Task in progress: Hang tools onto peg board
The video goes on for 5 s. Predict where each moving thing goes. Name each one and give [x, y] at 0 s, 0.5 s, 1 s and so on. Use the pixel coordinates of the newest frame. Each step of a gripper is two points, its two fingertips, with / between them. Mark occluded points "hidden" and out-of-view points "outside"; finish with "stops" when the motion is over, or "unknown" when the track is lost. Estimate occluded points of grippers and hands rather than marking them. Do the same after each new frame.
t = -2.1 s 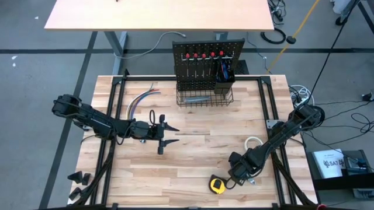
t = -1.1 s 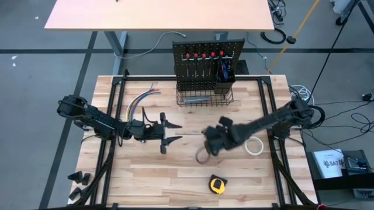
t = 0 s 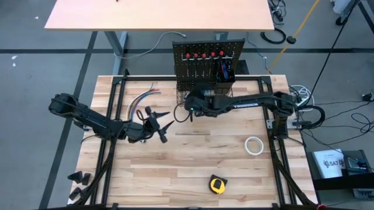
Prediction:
white tape roll: [254, 146] [254, 146] [254, 146] [254, 146] [254, 146] [254, 146] hidden [254, 146] hidden [203, 168] [198, 170]
robot's left gripper: [170, 112]/[175, 120] [170, 113]/[175, 121] [170, 113]/[175, 121] [171, 115]/[175, 123] [176, 123]/[178, 132] [175, 123]/[177, 132] [175, 123]/[177, 132] [176, 123]/[178, 132] [177, 125]/[178, 135] [180, 149]/[176, 158] [190, 157]/[186, 166]
robot's right gripper: [195, 95]/[195, 91] [196, 96]/[196, 89] [196, 96]/[196, 85] [194, 104]/[196, 92] [213, 147]/[217, 135] [241, 152]/[248, 140] [245, 152]/[253, 143] [245, 152]/[253, 144] [245, 154]/[246, 153] [211, 182]/[210, 181] [202, 180]/[201, 179]

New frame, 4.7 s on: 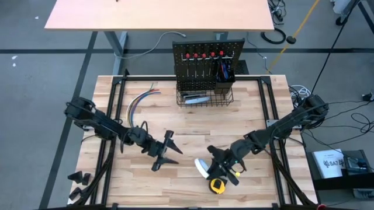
white tape roll: [203, 168] [195, 171] [190, 173] [190, 168] [190, 157] [190, 145] [191, 140] [192, 138] [213, 106] [217, 94] [215, 96]
robot's left gripper: [182, 153]/[178, 163] [192, 158]/[187, 168] [190, 167]/[185, 174] [189, 168]/[187, 170] [186, 151]/[185, 154] [185, 145]/[185, 148] [186, 139]/[186, 142] [186, 134]/[186, 142] [183, 130]/[184, 139] stops
robot's right gripper: [207, 179]/[206, 178] [200, 181]/[199, 180] [196, 181]/[195, 180] [196, 179]/[192, 175] [194, 153]/[192, 146] [193, 149]/[192, 141] [193, 142]/[193, 135] [195, 140]/[194, 138] [214, 109]/[215, 107] [219, 97]/[219, 94] [219, 96]/[220, 93]

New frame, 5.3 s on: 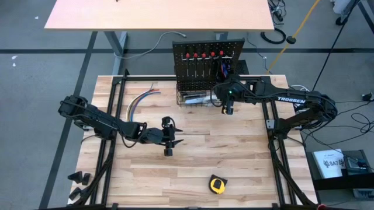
white tape roll: [212, 98] [201, 95] [204, 97] stops
yellow and black tape measure: [217, 184] [217, 184] [217, 184] [217, 184] [217, 184] [217, 184] [209, 177] [202, 171] [202, 171] [201, 171] [185, 151]
robot's left gripper: [183, 131]/[183, 139] [183, 131]/[183, 139] [183, 133]/[183, 141] [185, 141]/[184, 149] [193, 152]/[189, 161] [198, 161]/[194, 169] [200, 163]/[195, 171] [195, 142]/[194, 150] [191, 146]/[189, 154] [192, 147]/[189, 156] [184, 130]/[184, 138]
robot's right gripper: [219, 97]/[220, 91] [219, 97]/[220, 91] [215, 114]/[216, 107] [221, 144]/[221, 138] [224, 181]/[222, 173] [233, 199]/[232, 195] [217, 183]/[217, 183] [204, 152]/[204, 152] [219, 175]/[219, 175] [206, 183]/[206, 183] [193, 155]/[193, 155]

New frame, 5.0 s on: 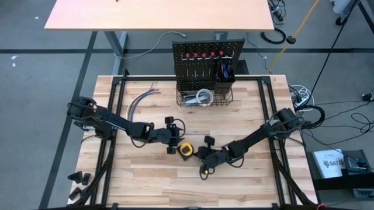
yellow and black tape measure: [185, 151] [185, 151] [185, 150] [186, 149] [177, 145] [174, 144] [173, 143] [173, 144] [175, 145] [177, 147] [178, 147]
robot's left gripper: [184, 130]/[184, 138] [184, 146]/[183, 155] [182, 145]/[183, 153] [179, 145]/[179, 151] [179, 124]/[180, 128] [173, 126]/[173, 129] [162, 134]/[163, 138] [167, 136]/[167, 139] [167, 144]/[167, 148] [166, 145]/[166, 149] [170, 146]/[170, 149]
robot's right gripper: [193, 155]/[193, 155] [193, 154]/[193, 154] [195, 153]/[195, 153] [192, 143]/[192, 143] [192, 158]/[192, 158] [192, 156]/[192, 156] [183, 149]/[183, 149] [181, 144]/[181, 144] [192, 134]/[192, 134] [190, 152]/[190, 152] [184, 159]/[184, 159]

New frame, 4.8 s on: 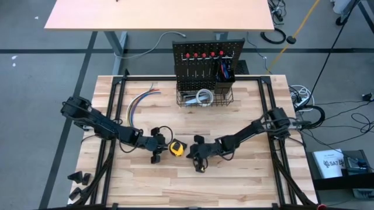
robot's left gripper: [168, 146]/[168, 149] [171, 146]/[171, 149] [171, 146]/[171, 150] [171, 145]/[171, 148] [169, 142]/[169, 145] [170, 136]/[170, 140] [172, 140]/[172, 143] stops
robot's right gripper: [186, 157]/[186, 157] [180, 158]/[180, 158] [179, 155]/[179, 155] [179, 145]/[179, 145] [186, 160]/[186, 160] [185, 154]/[185, 154] [182, 154]/[182, 154] [182, 153]/[182, 153] [181, 153]/[181, 153] [181, 151]/[181, 151] [181, 149]/[181, 149]

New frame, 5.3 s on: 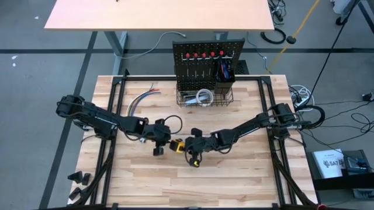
yellow and black tape measure: [178, 146] [178, 144] [178, 143] [178, 142] [178, 142] [179, 142] [178, 142] [178, 142] [180, 136] [184, 122] [187, 107]
robot's left gripper: [170, 140]/[170, 143] [171, 135]/[171, 139] [169, 130]/[169, 134] [178, 135]/[176, 146] [181, 137]/[177, 147] [181, 137]/[178, 147] [182, 137]/[179, 147] [181, 137]/[178, 146] [181, 133]/[179, 142] [189, 105]/[189, 114] [190, 100]/[190, 108]
robot's right gripper: [182, 148]/[182, 148] [183, 144]/[183, 144] [185, 145]/[185, 145] [194, 147]/[194, 147] [194, 147]/[194, 147] [194, 147]/[194, 147] [195, 147]/[195, 147] [195, 147]/[195, 147] [203, 142]/[203, 142] [210, 128]/[210, 128] [211, 125]/[211, 125]

